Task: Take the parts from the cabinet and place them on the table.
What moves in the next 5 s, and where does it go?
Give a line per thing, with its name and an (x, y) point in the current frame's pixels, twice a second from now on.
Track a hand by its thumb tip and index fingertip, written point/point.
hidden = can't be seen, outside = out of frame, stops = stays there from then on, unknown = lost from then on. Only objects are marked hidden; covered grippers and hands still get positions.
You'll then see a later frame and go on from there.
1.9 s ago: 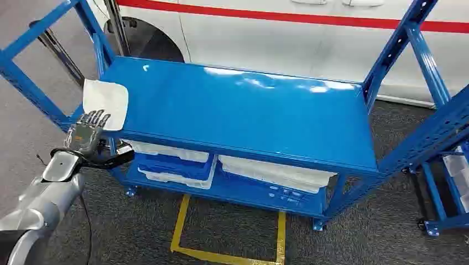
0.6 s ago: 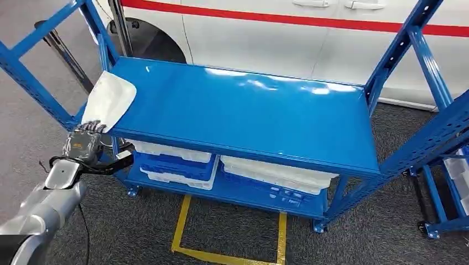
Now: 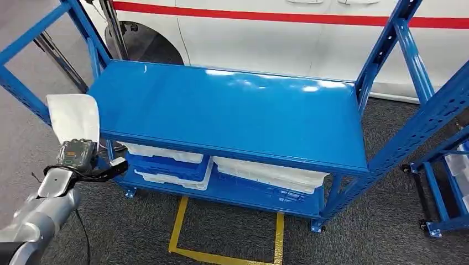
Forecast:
white plastic part: (75, 122) (77, 118) (69, 117) (41, 87) (46, 77) (73, 79) (84, 70) (94, 61) (100, 59) (105, 59) (105, 59)
left robot hand: (88, 147)/(92, 141) (86, 143)/(86, 138) (76, 137)/(74, 130) (37, 92)/(33, 83) (39, 71)/(33, 61) (68, 64)/(62, 55) (79, 55)/(73, 46) (89, 45)/(84, 36) (95, 42)/(90, 34) (100, 41)/(95, 33) (100, 40)/(95, 32)

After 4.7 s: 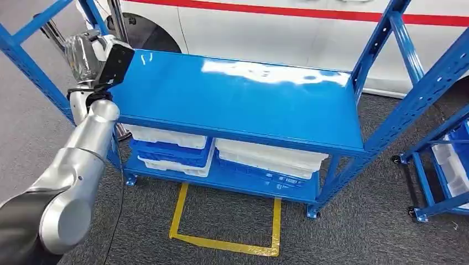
white plastic part: (107, 59) (104, 59) (102, 59) (101, 60) (100, 60) (105, 64) (106, 66) (103, 66) (97, 68) (90, 71) (84, 68)
left robot hand: (102, 40)/(97, 32) (99, 40)/(93, 31) (96, 39)/(89, 30) (95, 39)/(89, 30) (95, 39)/(89, 31) (100, 41)/(95, 32) (100, 41)/(94, 32) (97, 42)/(91, 34) (92, 44)/(85, 36) (84, 46)/(78, 37) (79, 42)/(72, 33)

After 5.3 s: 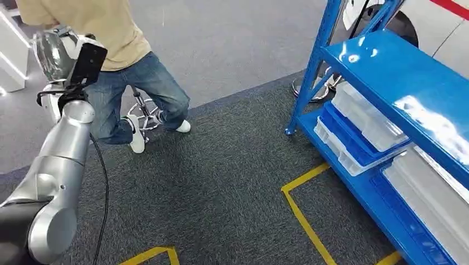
white plastic part: (81, 65) (83, 68) (84, 72) (86, 72) (85, 75) (85, 79) (86, 83) (78, 78) (74, 75) (69, 75) (68, 75)
left robot hand: (75, 39)/(69, 30) (76, 42)/(70, 33) (80, 47)/(74, 38) (80, 47)/(74, 38) (79, 51)/(73, 42) (79, 55)/(73, 46) (77, 59)/(72, 50) (70, 56)/(64, 47) (64, 51)/(57, 42) (58, 51)/(52, 42) (57, 49)/(50, 41)
human hand on the left: outside (118, 79)/(114, 80) (158, 70)/(154, 69) (195, 64)/(191, 64) (230, 64)/(225, 63) (268, 67)/(264, 66) (311, 76)/(307, 76) (349, 88)/(345, 87) (396, 113)/(392, 111) (430, 131)/(426, 128) outside

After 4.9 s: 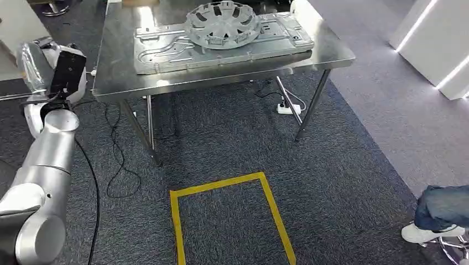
white plastic part: (67, 75) (68, 75) (70, 75) (72, 75) (73, 75) (80, 72) (76, 64) (80, 64) (82, 63) stops
left robot hand: (57, 49)/(50, 40) (58, 51)/(51, 42) (60, 50)/(53, 41) (61, 50)/(55, 41) (63, 50)/(57, 41) (67, 45)/(62, 37) (64, 36)/(58, 27) (67, 35)/(61, 26) (69, 34)/(64, 25) (72, 34)/(67, 25) (73, 35)/(67, 26)

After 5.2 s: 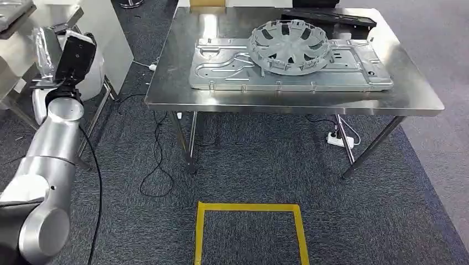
white plastic part: (84, 66) (86, 62) (89, 61) (89, 58) (89, 59) (98, 65) (104, 69) (110, 72) (177, 83) (182, 97) (218, 130)
left robot hand: (71, 34)/(65, 25) (78, 31)/(73, 23) (80, 27)/(75, 19) (81, 25)/(76, 17) (82, 26)/(77, 18) (94, 34)/(89, 26) (104, 40)/(99, 32) (114, 46)/(109, 38) (176, 61)/(174, 51) (195, 62)/(193, 41) (174, 38)/(155, 11)

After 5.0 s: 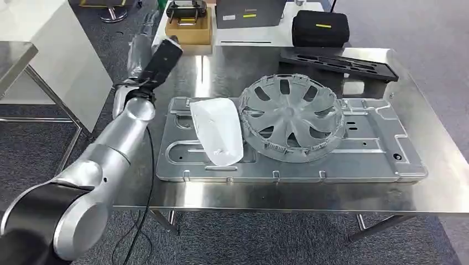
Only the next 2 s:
white plastic part: (218, 130) (212, 128) (215, 118) (216, 104) (223, 92)
left robot hand: (174, 38)/(155, 11) (103, 32)/(85, 9) (62, 49)/(39, 29) (32, 63)/(13, 47) (7, 77)/(0, 66)

